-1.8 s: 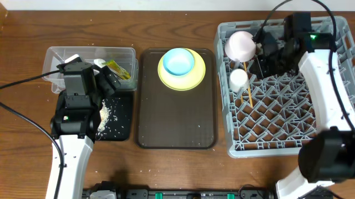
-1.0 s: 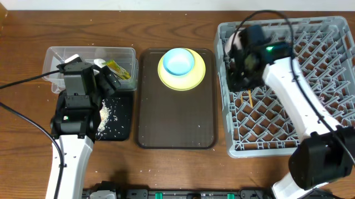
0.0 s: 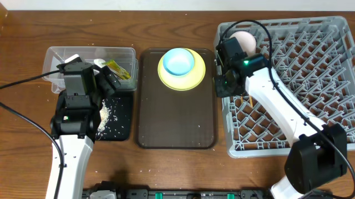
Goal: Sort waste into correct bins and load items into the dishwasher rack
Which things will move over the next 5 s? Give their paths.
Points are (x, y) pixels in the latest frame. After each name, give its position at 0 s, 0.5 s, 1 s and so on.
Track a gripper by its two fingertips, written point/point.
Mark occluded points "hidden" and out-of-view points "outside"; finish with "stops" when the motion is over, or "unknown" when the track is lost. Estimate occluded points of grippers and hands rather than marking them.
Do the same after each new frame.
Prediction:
robot's right gripper: (223, 90)/(228, 89) (226, 93)/(230, 92) (226, 95)/(228, 95) (222, 89)/(225, 89) (224, 79)/(227, 79) (235, 72)/(235, 72) (216, 59)/(221, 58) (175, 68)/(180, 63) (177, 83)/(181, 79) (173, 98)/(177, 93) (167, 82)/(171, 77)

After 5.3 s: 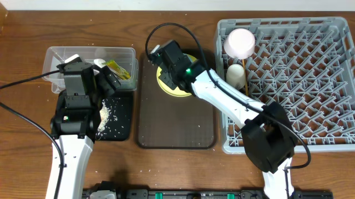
light blue bowl: hidden (179, 66) (180, 66) (186, 62) (201, 46) (219, 68) (237, 89) (244, 93) (247, 93) (252, 95) (259, 105)
robot's right gripper: (168, 72)/(172, 67) (169, 76)/(173, 72) (171, 83)/(175, 78) (174, 81)/(174, 81) (199, 64)/(199, 64) (247, 72)/(247, 72) (245, 89)/(245, 89) (253, 94)/(253, 94) (256, 90)/(256, 90) (257, 94)/(257, 94) (276, 94)/(276, 95)

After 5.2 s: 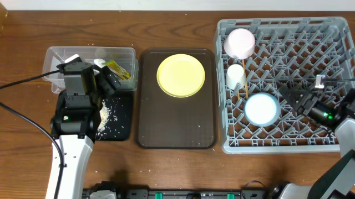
yellow plate: (181, 76) (181, 76) (181, 76) (181, 76) (180, 79) (179, 91) (178, 97) (176, 100) (174, 103) stops
robot's right gripper: (282, 88)/(283, 90) (278, 72)/(281, 76) (216, 77)/(225, 75) (188, 78)/(188, 78) (182, 95)/(182, 95) (167, 110)/(168, 110) (164, 95)/(165, 94) (172, 95)/(173, 94) (161, 118)/(162, 118) (158, 123)/(159, 122) (175, 88)/(183, 83)

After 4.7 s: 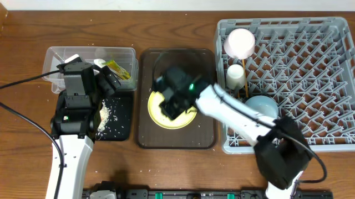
yellow plate: (173, 105) (173, 105) (173, 105) (173, 105) (173, 105) (175, 96) (178, 86) (214, 73) (272, 58) (284, 61) (281, 59)
robot's right gripper: (164, 112)/(167, 109) (179, 87)/(189, 81) (182, 88)/(192, 80) (183, 93)/(191, 86) (186, 91)/(193, 85) (190, 94)/(191, 93) (190, 86)/(190, 86) (249, 35)/(249, 35) (309, 42)/(309, 42) (312, 56)/(312, 56) (296, 49)/(296, 49)

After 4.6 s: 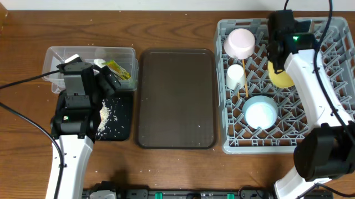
yellow plate: (284, 62) (281, 58) (279, 55) stops
robot's right gripper: (310, 57)/(310, 57) (293, 48)/(294, 48) (277, 47)/(300, 46) (280, 35)/(319, 34) (280, 38)/(318, 37) (279, 40)/(318, 39) (279, 43)/(318, 42) (301, 51)/(348, 52) (338, 76)/outside (320, 92)/outside (279, 103)/(312, 106)

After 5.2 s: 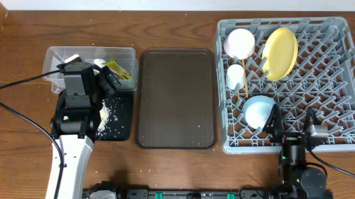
robot's left gripper: (82, 87)/(107, 72) (82, 87)/(107, 72) (82, 87)/(107, 72) (82, 87)/(107, 72) (82, 87)/(107, 72) (81, 88)/(106, 73) (73, 121)/(99, 106) (82, 124)/(103, 112) (92, 114)/(111, 105) (95, 116)/(121, 110) (96, 115)/(123, 112)
robot's right gripper: (274, 104)/(306, 107) (263, 110)/(293, 111) (261, 113)/(292, 112) stops

